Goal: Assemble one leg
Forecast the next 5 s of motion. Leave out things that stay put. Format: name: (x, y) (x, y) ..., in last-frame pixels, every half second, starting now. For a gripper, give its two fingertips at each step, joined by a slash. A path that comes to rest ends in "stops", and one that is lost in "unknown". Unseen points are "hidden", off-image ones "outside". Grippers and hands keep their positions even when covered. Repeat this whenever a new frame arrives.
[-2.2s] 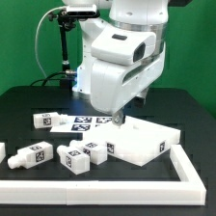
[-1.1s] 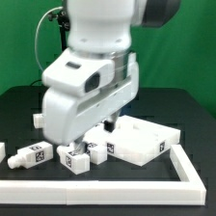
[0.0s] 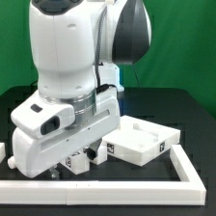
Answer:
white table leg with tags: (74, 159) (73, 163) (73, 163) (73, 163) (58, 139) (50, 130) (43, 126) (37, 126) (35, 133) (34, 135) (33, 136)
gripper: (60, 177)/(88, 160) (63, 175)/(91, 157) (61, 178)/(88, 161) (66, 175)/(82, 165) (55, 150)/(69, 145) (47, 139)/(61, 134) (32, 129)/(46, 126) (32, 131)/(45, 128) (26, 141)/(39, 138) (28, 143)/(42, 139) (30, 134)/(59, 127)

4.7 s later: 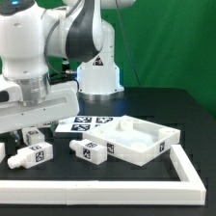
white table leg with tags: (89, 151) (89, 151) (89, 151) (89, 151) (89, 151) (89, 151) (89, 151) (82, 147) (70, 139) (61, 126) (58, 127)
gripper: (21, 143)/(47, 136) (44, 131)/(74, 124) (52, 132)/(82, 125) (73, 144)/(100, 136) (73, 146)/(100, 138) (80, 154)/(107, 145) (74, 157)/(101, 148) (80, 156)/(95, 150) (63, 139)/(76, 136) (56, 127)/(69, 125) (48, 127)/(61, 125)

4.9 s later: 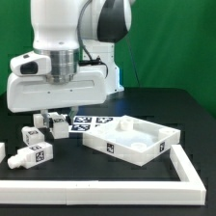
white table leg with tags: (59, 126) (55, 130) (64, 129) (64, 130) (64, 130) (64, 130) (64, 130) (64, 130) (64, 130) hidden hidden
white square tabletop: (132, 139) (132, 139) (132, 139) (132, 139) (132, 139) (132, 139) (132, 139) (131, 140) (131, 140) (129, 142) (126, 144)
gripper: (51, 127)/(64, 125) (47, 131)/(59, 130) (57, 130)/(69, 129) (57, 127)/(82, 125) (91, 127)/(117, 122) (92, 128)/(118, 123) (113, 145)/(137, 137) (100, 150)/(123, 141) (95, 160)/(117, 150) (101, 157)/(111, 153) (99, 154)/(101, 154)

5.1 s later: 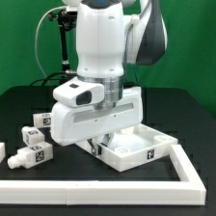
white square tabletop: (126, 144) (128, 142) (121, 140) (123, 150) (128, 155) (132, 160) (137, 166) stops
gripper: (99, 154)/(101, 153) (97, 150)/(99, 150) (82, 146)/(85, 145) (80, 152)/(83, 151) (80, 154)/(83, 153) (92, 165)/(95, 165) (91, 169)/(95, 169) (91, 170)/(94, 170) (83, 169)/(102, 170) (56, 142)/(91, 142) (58, 138)/(93, 138)

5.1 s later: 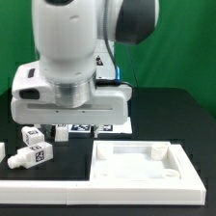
white table leg with tags: (61, 130) (61, 130) (61, 130) (61, 130) (61, 130) (65, 126) (78, 110) (90, 103) (109, 103) (124, 105) (147, 107)
gripper: (54, 134)/(87, 134) (43, 125)/(74, 126) (42, 124)/(72, 126) (44, 124)/(72, 126) (50, 129)/(77, 132) (56, 130)/(71, 132) (76, 105)/(89, 105) (75, 106)/(89, 106) (106, 95)/(121, 95) (120, 97)/(136, 97) (134, 96)/(150, 96)

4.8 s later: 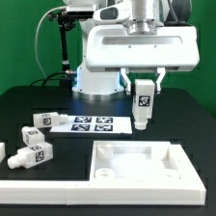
white table leg with tags: (143, 104) (152, 112) (161, 119) (171, 136) (174, 149) (173, 155) (176, 156) (177, 156) (176, 156) (173, 156) (171, 157)
gripper: (135, 94)/(151, 94) (135, 102)/(152, 102) (155, 111)/(172, 110) (159, 125)/(177, 124) (166, 138)/(183, 137) (165, 145)/(182, 144) (165, 145)/(183, 144) (161, 144)/(199, 142) (155, 152)/(195, 150) (161, 152)/(184, 151) (163, 151)/(180, 152)

